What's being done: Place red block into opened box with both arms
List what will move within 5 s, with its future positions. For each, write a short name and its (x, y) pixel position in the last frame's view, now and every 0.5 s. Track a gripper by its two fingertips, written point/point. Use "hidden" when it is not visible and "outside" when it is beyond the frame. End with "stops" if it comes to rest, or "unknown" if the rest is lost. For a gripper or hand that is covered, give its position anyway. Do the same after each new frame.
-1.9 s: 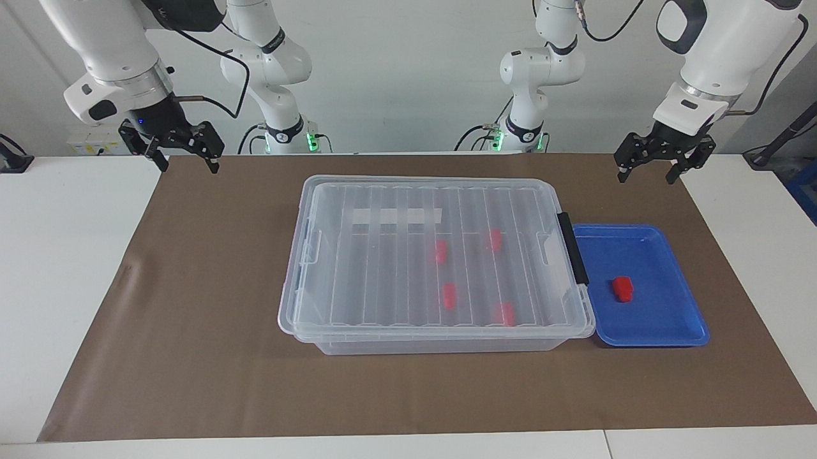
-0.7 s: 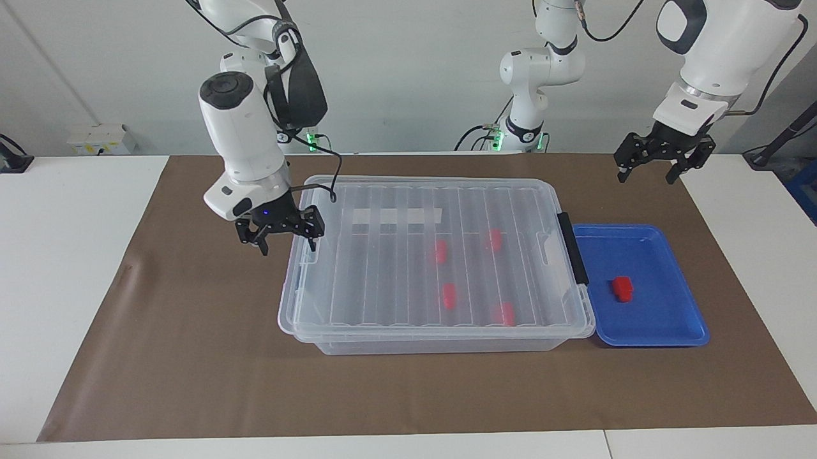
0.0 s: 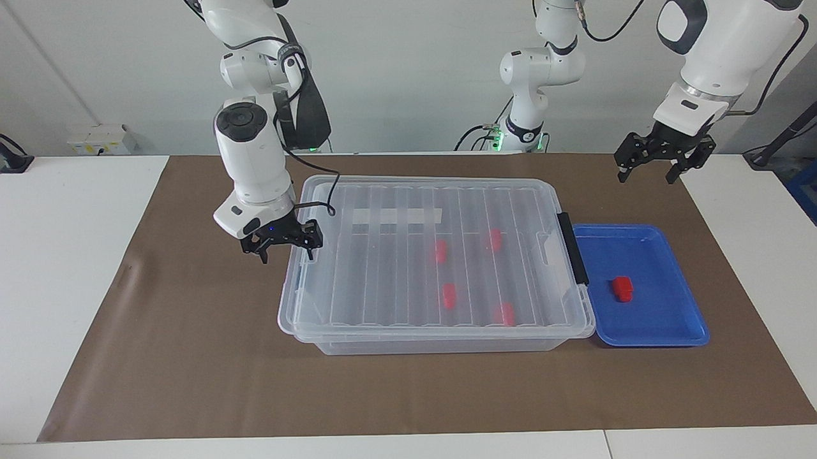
clear plastic box lid: (431, 255) (431, 255) (404, 256) (379, 256) (360, 256) (346, 255) (333, 255) stops
robot's left gripper: (625, 179)/(669, 180) (627, 182)/(670, 181) (628, 207)/(669, 205) (622, 249)/(661, 247) (618, 266)/(653, 262) (607, 274)/(641, 271) (600, 282)/(634, 281) (603, 283)/(638, 282) (606, 290)/(640, 289) (607, 297)/(621, 296) (621, 286)/(634, 285)
robot's right gripper: (267, 260)/(309, 257) (250, 262)/(293, 259) (229, 259)/(273, 258) (202, 260)/(247, 260) (184, 258)/(230, 259) (170, 256)/(217, 258) (152, 252)/(200, 254) (146, 251)/(195, 253) (145, 250)/(194, 253) (142, 249)/(191, 252) (157, 209)/(206, 211)

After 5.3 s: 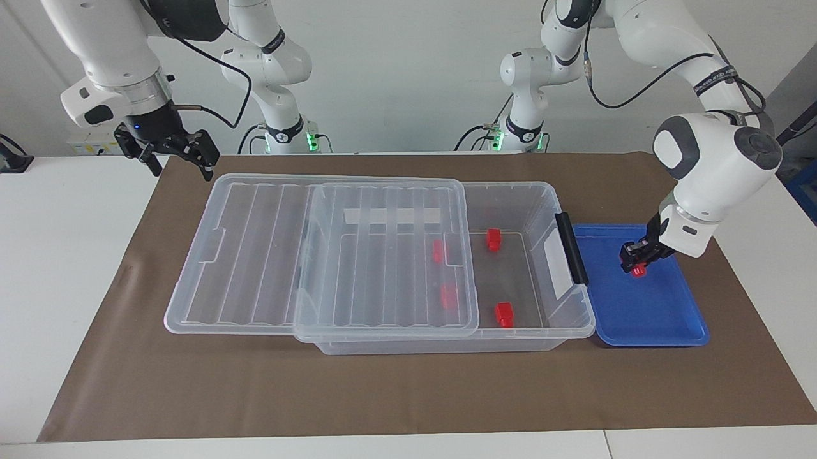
red block: (634, 266) (575, 262) (523, 269) (507, 275) (499, 275) stops
robot's left gripper: (631, 271)/(644, 268) (551, 263)/(562, 256) (528, 277)/(538, 271) (506, 283)/(518, 277) (493, 281)/(503, 277) (491, 283)/(502, 278) (487, 285)/(513, 275) (489, 280)/(517, 266) (501, 258)/(530, 242) (538, 225)/(571, 210) (629, 191)/(667, 185)

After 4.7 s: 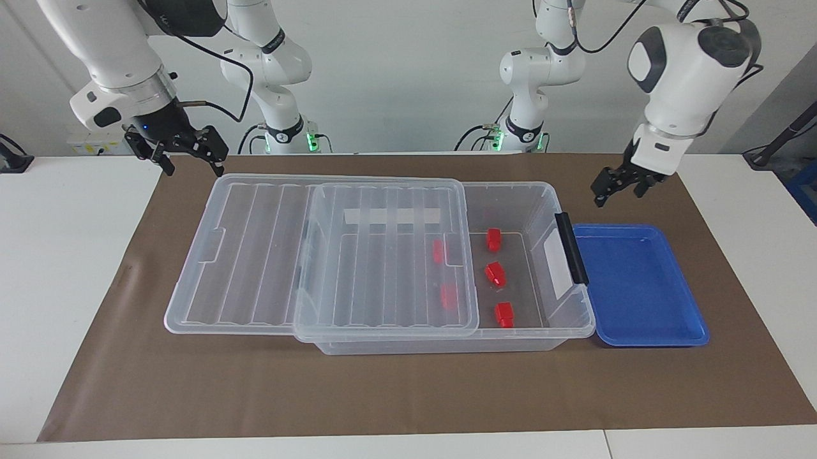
robot's left gripper: (584, 210)/(620, 199) (638, 187)/(678, 184) (633, 187)/(674, 185) (635, 193)/(676, 192) (626, 194)/(669, 194) (624, 194)/(667, 195) (611, 195)/(653, 197) stops

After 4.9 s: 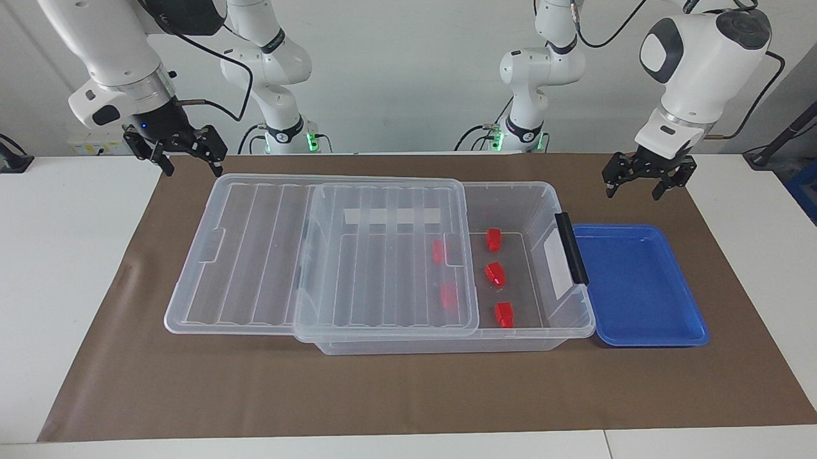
clear plastic box lid: (328, 255) (328, 255) (328, 255) (329, 255) (352, 256) (386, 256) (409, 256) (418, 256) (420, 256) stops
robot's left gripper: (612, 195)/(655, 196) (612, 195)/(655, 196) (614, 195)/(657, 196) (618, 192)/(662, 194) (618, 192)/(662, 194) (618, 192)/(662, 194) (619, 192)/(663, 193) (623, 187)/(668, 188) (631, 175)/(676, 176) (630, 169)/(675, 170) (629, 168)/(675, 169)
robot's right gripper: (172, 173)/(217, 174) (157, 222)/(166, 221) (155, 250)/(156, 250) (186, 260)/(186, 260) (207, 263)/(208, 263) (240, 262)/(240, 262) (262, 262)/(263, 262) (274, 260)/(274, 260) (275, 260)/(275, 260) (280, 259)/(280, 259) (268, 259)/(268, 259)

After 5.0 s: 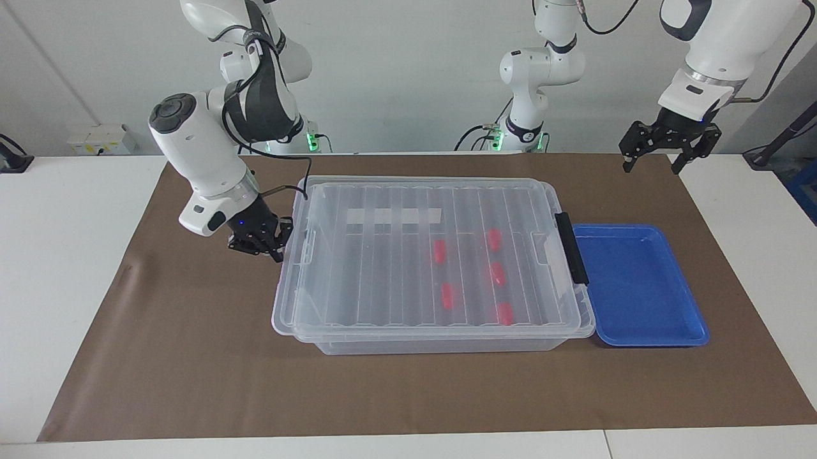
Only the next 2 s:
robot's right gripper: (267, 258)/(267, 258) (234, 246)/(241, 244) (184, 190)/(226, 189) (155, 167)/(202, 169) (159, 169)/(207, 170)

